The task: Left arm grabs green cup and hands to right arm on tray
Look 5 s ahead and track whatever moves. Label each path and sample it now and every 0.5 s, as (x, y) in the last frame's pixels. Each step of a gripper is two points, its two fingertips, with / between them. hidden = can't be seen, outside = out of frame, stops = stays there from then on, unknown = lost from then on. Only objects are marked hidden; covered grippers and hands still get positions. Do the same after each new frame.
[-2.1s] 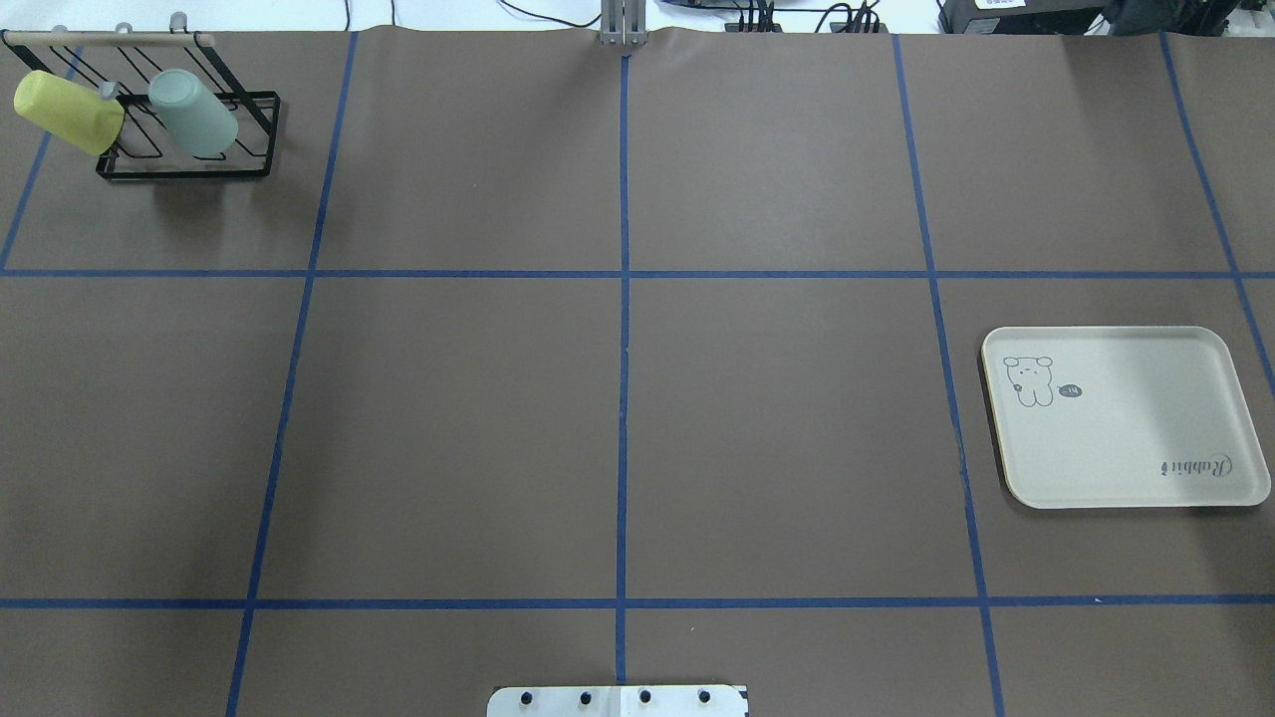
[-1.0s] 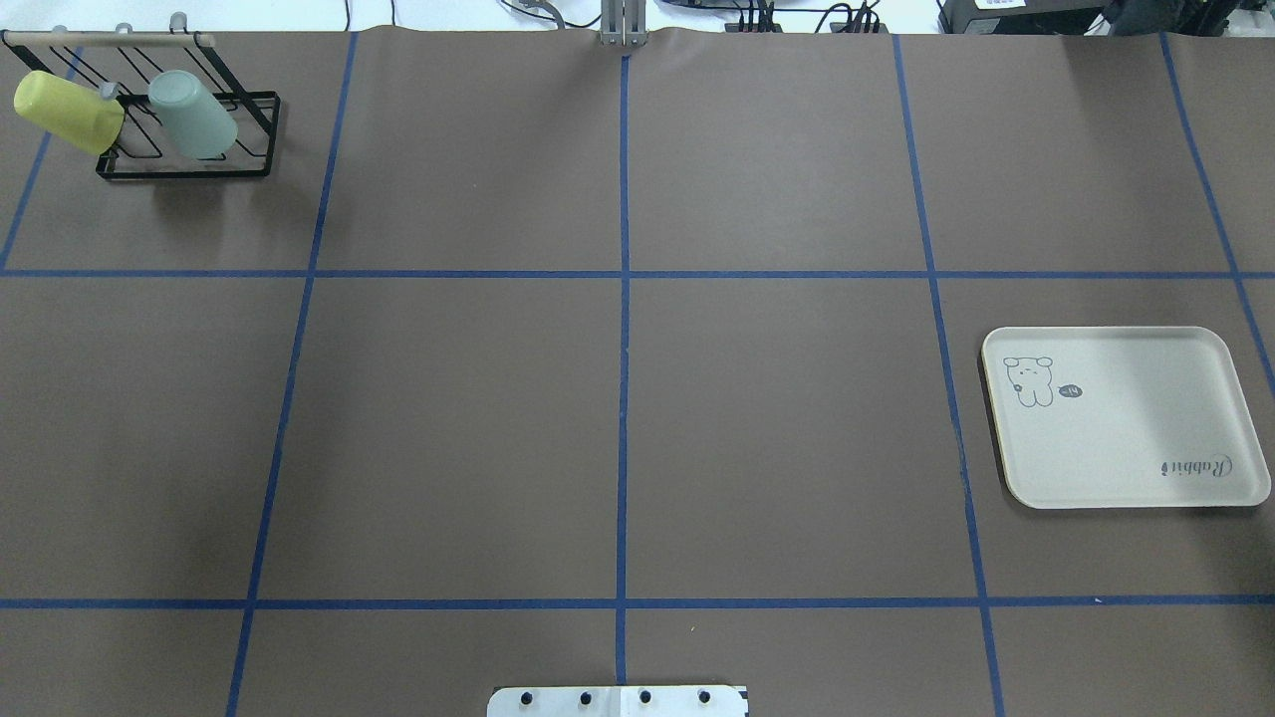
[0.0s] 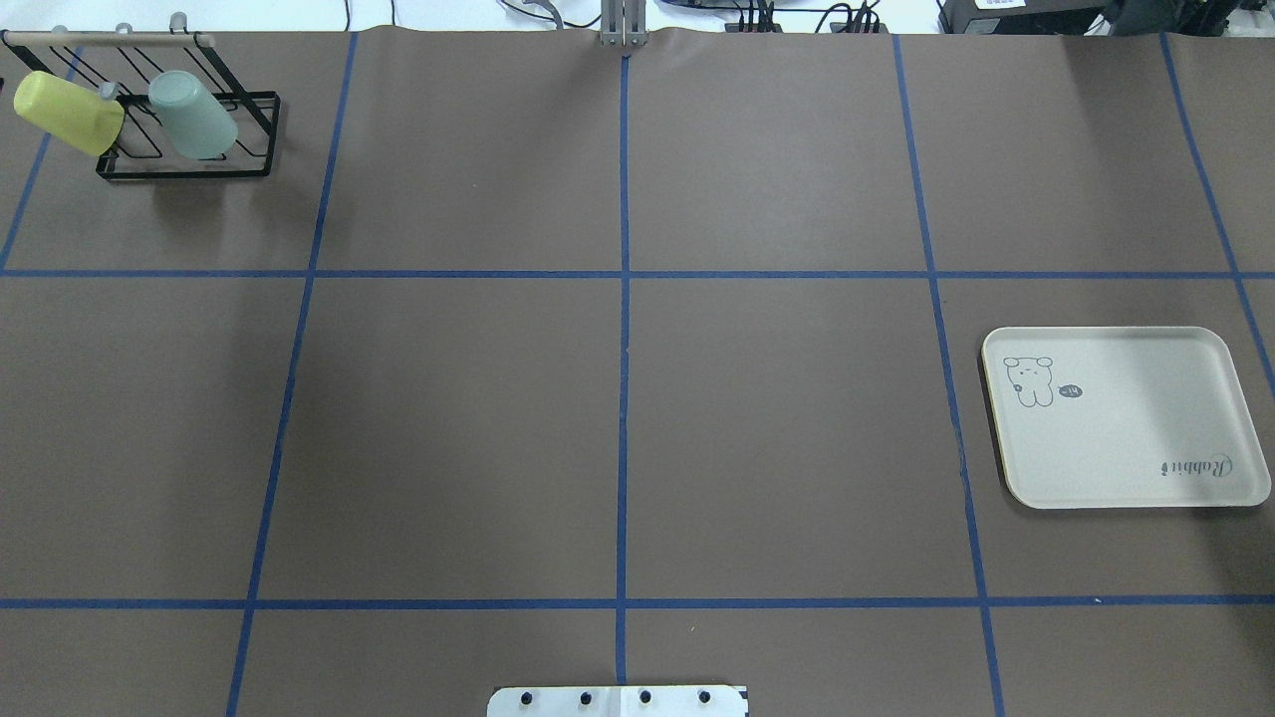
pale green cup: (191, 114) (191, 114) (191, 114) (190, 115) (189, 117) (187, 119) (187, 119) (185, 98) (160, 70) (132, 42) (159, 62)
left gripper: outside (143, 54)/(131, 70) (192, 89)/(171, 105) (209, 100)/(181, 117) (211, 100)/(178, 118) (213, 100)/(176, 119) (213, 99)/(175, 119) (211, 74)/(172, 98) (182, 45)/(144, 70) (150, 16)/(114, 42) (174, 26)/(131, 57)

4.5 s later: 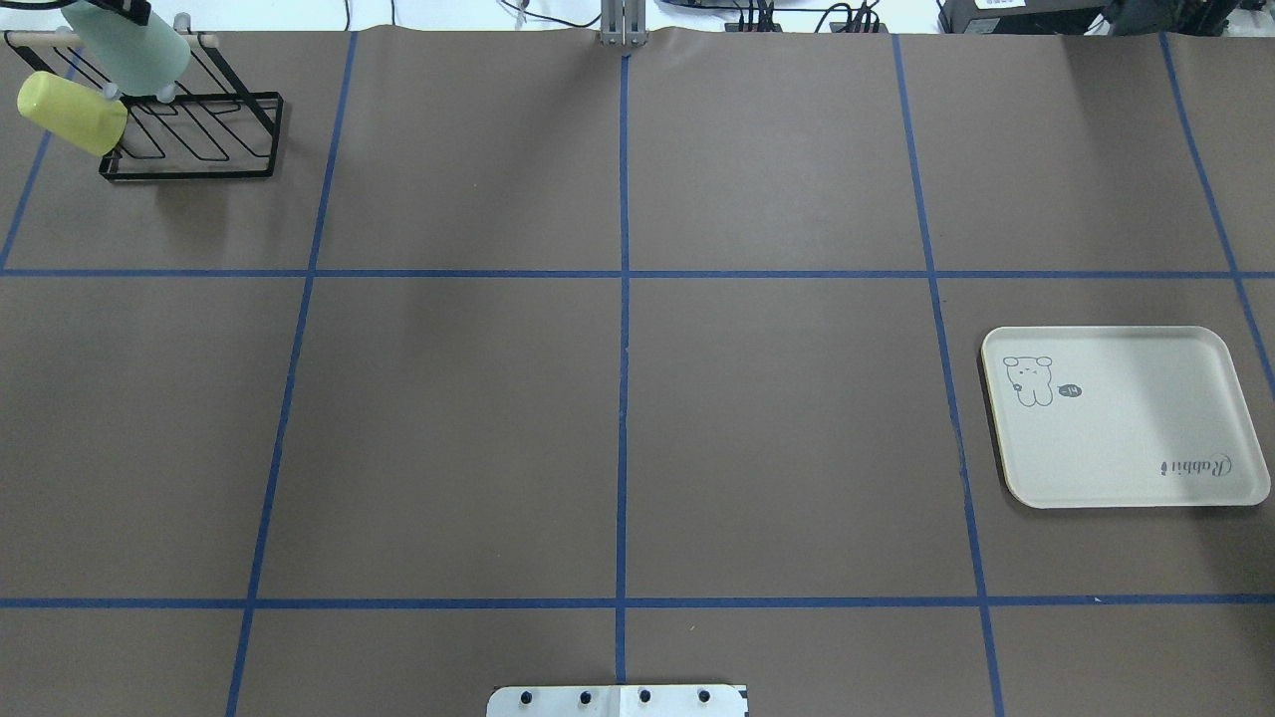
pale green cup: (130, 40) (161, 64) (193, 87) (272, 110) (369, 120) (461, 114) (499, 72) (532, 83) (565, 94) (587, 108) (597, 121)
left gripper: (147, 14)/(112, 40) (176, 27)/(133, 58) (205, 40)/(154, 77) (282, 53)/(227, 93) (375, 56)/(322, 100) (466, 47)/(410, 99) (499, 0)/(444, 72) (528, 6)/(476, 87) (557, 11)/(509, 102) (579, 21)/(532, 118) (589, 34)/(541, 130)
right gripper: outside outside outside (1171, 129)/(1204, 155) (991, 75)/(1044, 112) (832, 58)/(874, 112) (807, 5)/(817, 83) (768, 19)/(761, 107) (729, 34)/(706, 131) (690, 35)/(659, 139) (664, 32)/(648, 133)

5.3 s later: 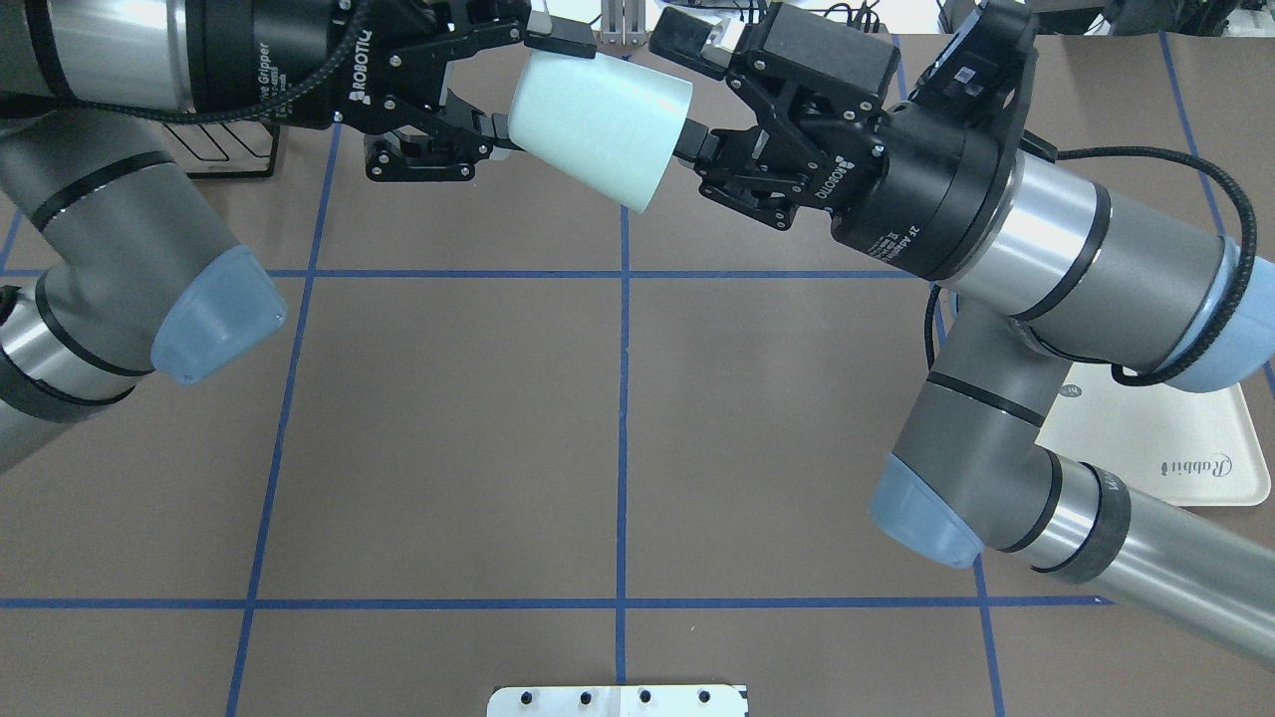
pale green cup: (602, 127) (605, 130) (604, 131) (602, 130) (611, 125) (651, 104) (721, 104) (879, 121) (1036, 138) (1080, 196) (1091, 267)
left gripper: (594, 40)/(546, 135) (600, 40)/(550, 135) (600, 40)/(550, 135) (602, 22)/(546, 134) (602, 12)/(542, 131) (597, 8)/(542, 125) (590, 9)/(537, 123) (497, 37)/(476, 114) (404, 65)/(415, 106) outside outside
right gripper: (655, 34)/(649, 131) (648, 47)/(647, 132) (637, 58)/(641, 125) (634, 71)/(639, 116) (636, 81)/(642, 109) (669, 59)/(675, 88) (729, 65)/(735, 88) (868, 89)/(876, 108) (1008, 114)/(1017, 127) (1044, 174)/(1055, 186) (1049, 245)/(1061, 257)

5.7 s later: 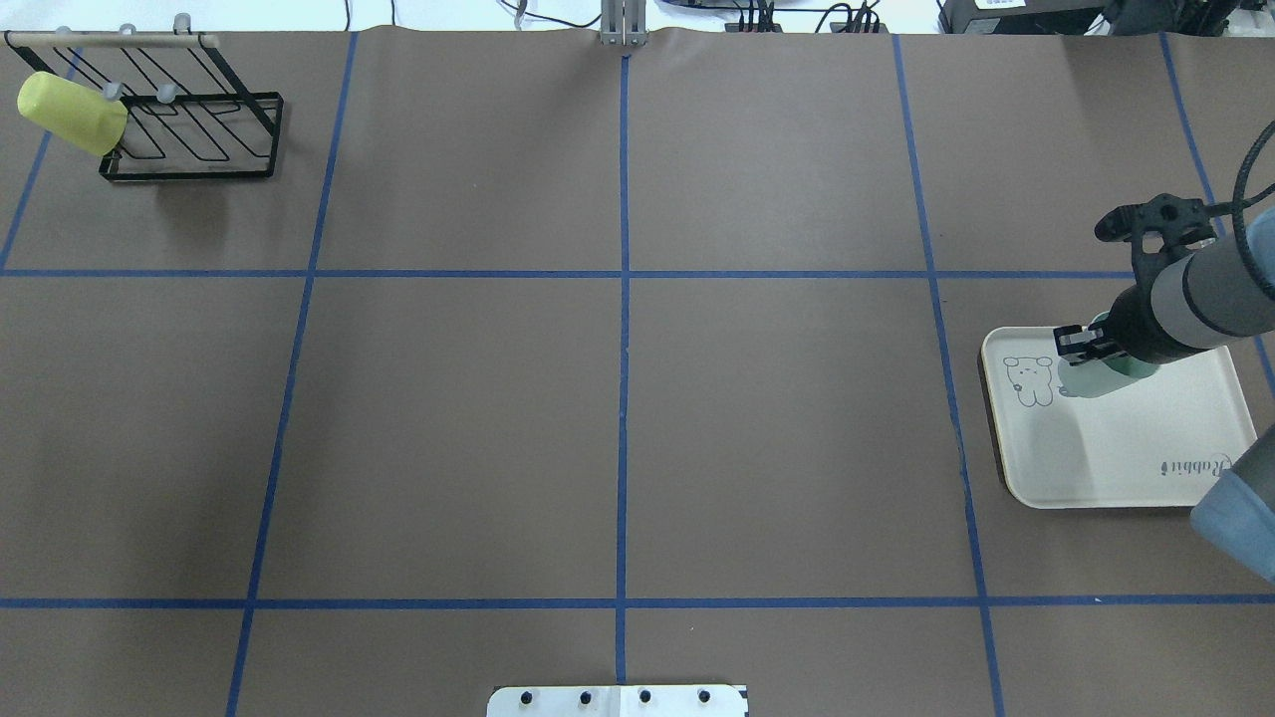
pale green cup: (1106, 363) (1070, 382) stops
right gripper: (1056, 341)/(1070, 353) (1033, 351)/(1052, 362) (1040, 303)/(1050, 317) outside outside outside outside outside outside outside outside

